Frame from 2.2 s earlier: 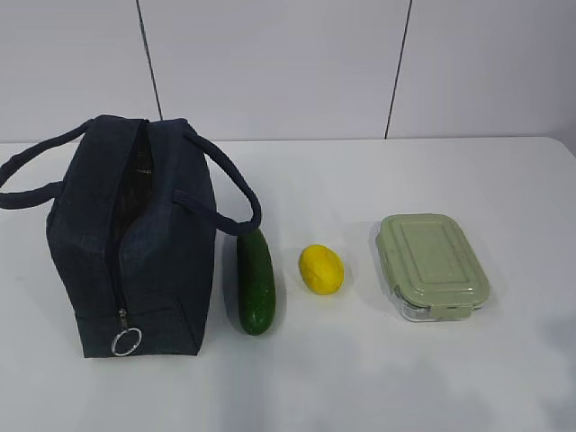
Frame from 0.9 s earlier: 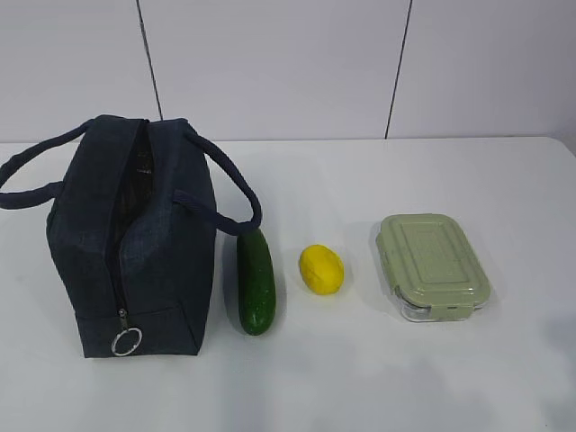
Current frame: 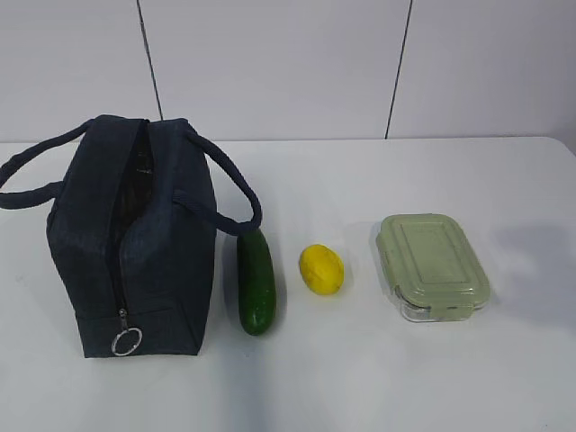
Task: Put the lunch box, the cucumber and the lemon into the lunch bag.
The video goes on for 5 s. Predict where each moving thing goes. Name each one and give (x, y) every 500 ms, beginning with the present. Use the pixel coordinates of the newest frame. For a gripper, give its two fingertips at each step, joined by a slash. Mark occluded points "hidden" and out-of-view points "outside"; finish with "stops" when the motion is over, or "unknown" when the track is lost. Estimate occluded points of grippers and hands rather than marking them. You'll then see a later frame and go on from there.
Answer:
robot's right gripper: outside outside (554, 175)/outside (512, 190)/(538, 205) (499, 220)/(518, 240) (498, 224)/(516, 240) (485, 236)/(501, 254) (490, 222)/(507, 238) (486, 231)/(503, 250) (462, 239)/(479, 257) (459, 240)/(476, 257)

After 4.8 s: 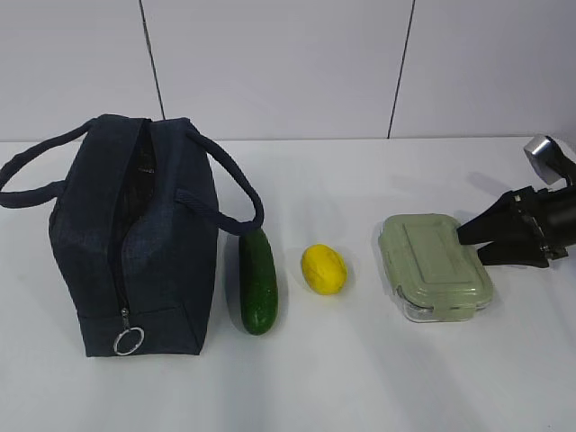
robot's right gripper: (461, 239)/(479, 257) (458, 240)/(476, 257) (449, 249)/(467, 267) (442, 249)/(459, 267) (442, 252)/(460, 269) (443, 252)/(462, 272) stops

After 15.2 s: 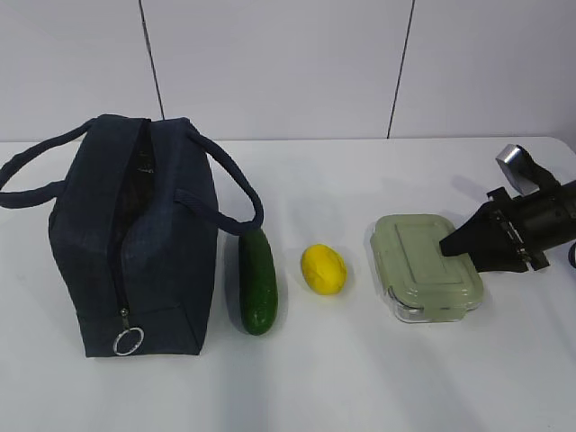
green-lidded lunch box: (427, 267) (427, 265) (426, 264) (426, 263) (426, 262) (426, 262) (426, 260) (428, 258) (429, 255) (430, 246) (419, 241)
robot's right gripper: (445, 252)/(458, 266) (445, 251)/(458, 265) (445, 250)/(458, 265) (445, 250)/(458, 265) (444, 249)/(457, 264) (444, 249)/(457, 264) (444, 248)/(457, 263) (447, 243)/(460, 258) (447, 240)/(462, 255) (449, 224)/(463, 240) (437, 225)/(452, 241)

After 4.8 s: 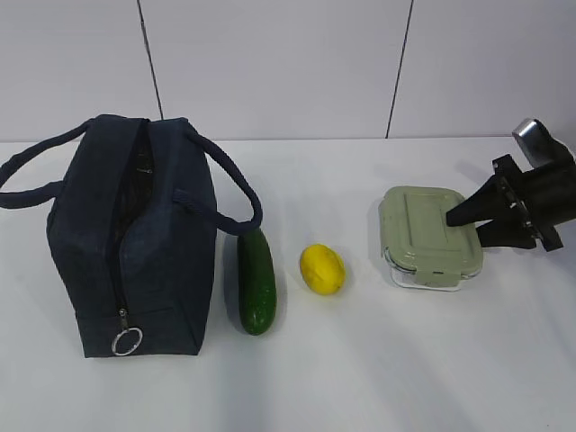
green-lidded lunch box: (430, 238) (415, 235) (416, 220) (417, 205) (409, 197) (409, 187) (398, 186) stops
robot's left gripper: outside outside outside outside outside outside outside/(29, 172) (19, 137)/(52, 112) (61, 179)/(89, 156) (84, 183)/(101, 167) (99, 168)/(100, 167)
robot's right gripper: (449, 222)/(463, 239) (433, 214)/(447, 230) (436, 196)/(451, 214) (436, 187)/(451, 207) (428, 180)/(443, 199) (429, 170)/(444, 189) (416, 169)/(431, 189) stops

